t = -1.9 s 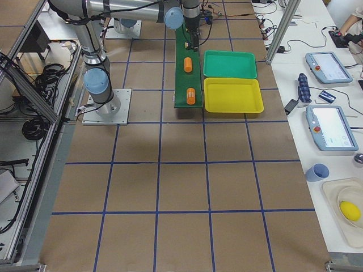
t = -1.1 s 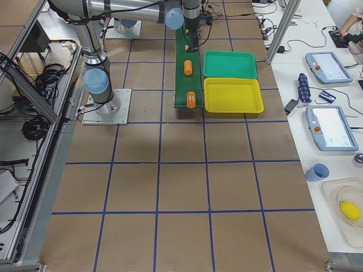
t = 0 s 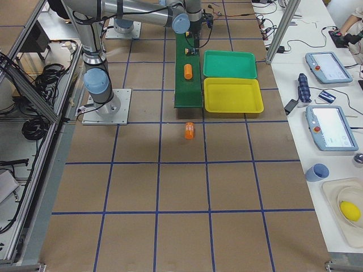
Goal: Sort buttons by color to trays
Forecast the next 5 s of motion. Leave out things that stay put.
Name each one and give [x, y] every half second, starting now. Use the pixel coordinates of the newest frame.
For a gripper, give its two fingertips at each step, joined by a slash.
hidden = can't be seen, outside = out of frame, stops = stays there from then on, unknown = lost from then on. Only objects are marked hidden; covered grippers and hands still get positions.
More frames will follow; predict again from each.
plain orange cylinder: [188, 71] [188, 73] [188, 75] [188, 77] [188, 79] [188, 81] [188, 83] [188, 85] [188, 87] [188, 88] [189, 90]
yellow push button: [191, 52] [191, 53] [191, 55] [191, 57] [191, 58] [192, 56] [196, 55] [207, 63] [214, 73] [221, 84] [224, 89]
robot's left gripper: [196, 3]/[196, 5] [193, 12]/[193, 15] [191, 16]/[192, 19] [191, 18]/[191, 21] [196, 8]/[196, 13] [199, 3]/[198, 8] [193, 14]/[192, 19] [190, 18]/[189, 23] [188, 20]/[188, 24] [190, 19]/[189, 22] [195, 6]/[195, 8]
robot's right gripper: [195, 42]/[197, 52] [196, 42]/[197, 51] [194, 45]/[196, 54] [194, 49]/[195, 57] [193, 54]/[194, 62] [194, 56]/[195, 60] [199, 52]/[199, 56] [211, 62]/[212, 66] [218, 77]/[220, 81] [224, 84]/[226, 89] [226, 85]/[229, 91]

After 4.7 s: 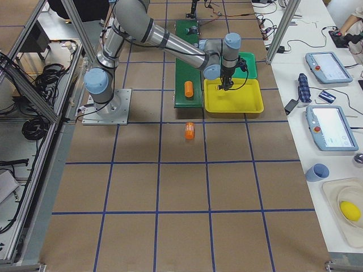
plain orange cylinder: [188, 89] [189, 91] [189, 93] [189, 95] [189, 97] [189, 100] [189, 102] [182, 113] [178, 122] stops
yellow push button: hidden hidden hidden hidden [192, 54] [192, 56] [192, 58] [192, 59] [192, 61] [193, 62] [197, 62]
robot's left gripper: [191, 16]/[191, 19] [196, 2]/[196, 4] [196, 5]/[196, 7] [191, 14]/[191, 17] [191, 18]/[191, 21] [192, 16]/[192, 21] outside/[197, 6] outside outside outside outside
robot's right gripper: [224, 85]/[226, 90] [227, 82]/[231, 91] [226, 69]/[231, 79] [219, 54]/[223, 64] [206, 52]/[209, 62] [199, 48]/[200, 58] [195, 48]/[196, 57] [195, 50]/[196, 59] [196, 55]/[197, 63] [195, 61]/[197, 66] [201, 59]/[202, 63]

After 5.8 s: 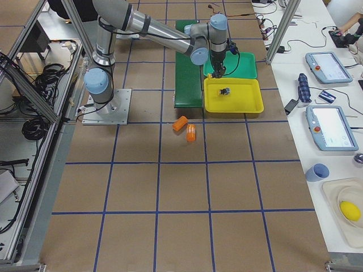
yellow push button: [214, 75] [220, 86] [225, 96] [230, 104] stops
green push button: hidden hidden hidden [192, 52] [192, 54] [192, 56] [192, 58] [192, 59] [192, 61] [193, 63] [194, 65]
robot's right gripper: [217, 74]/[220, 78] [226, 91]/[229, 95] [231, 97]/[235, 102] [231, 84]/[239, 93] [223, 67]/[229, 77] [207, 54]/[211, 64] [199, 50]/[203, 59] [194, 52]/[198, 61] [194, 53]/[198, 61] [194, 56]/[198, 64] [196, 61]/[199, 66]

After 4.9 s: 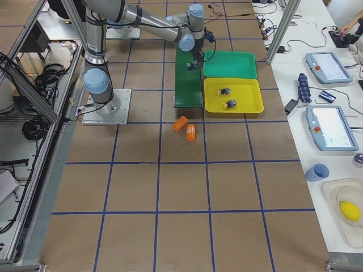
green push button: [193, 65] [200, 60] [207, 55] [215, 56] [224, 59] [225, 63] [226, 66] stops
green push button: hidden hidden [192, 51] [193, 52] [193, 54] [193, 56] [193, 58] [193, 59] [193, 61] [193, 63] [193, 64]
robot's right gripper: [195, 60]/[199, 65] [197, 62]/[200, 65] [208, 52]/[212, 55] [224, 50]/[227, 53] [228, 56]/[231, 59] [229, 55]/[234, 61] [225, 48]/[232, 56] [210, 48]/[216, 56] [199, 55]/[203, 63] [197, 57]/[201, 66] [195, 60]/[198, 68]

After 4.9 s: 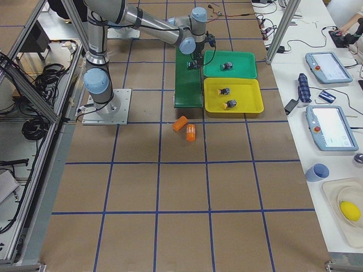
green push button: [193, 65] [198, 60] [203, 56] [211, 55] [220, 54] [221, 56] [222, 58] stops
robot's right gripper: [195, 60]/[198, 68] [195, 64]/[196, 68] [202, 57]/[204, 61] [212, 53]/[214, 57] [222, 52]/[224, 56] [224, 53]/[226, 57] [224, 53]/[226, 58] [226, 44]/[230, 53] [223, 35]/[228, 45] [216, 28]/[220, 38] [200, 33]/[203, 43]

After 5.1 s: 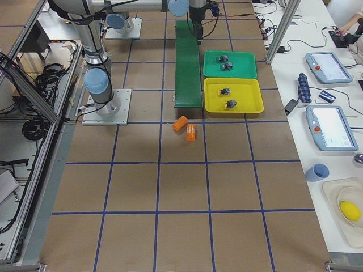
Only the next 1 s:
robot's right gripper: [197, 34]/[200, 44] [189, 34]/[192, 44] [187, 31]/[190, 41]

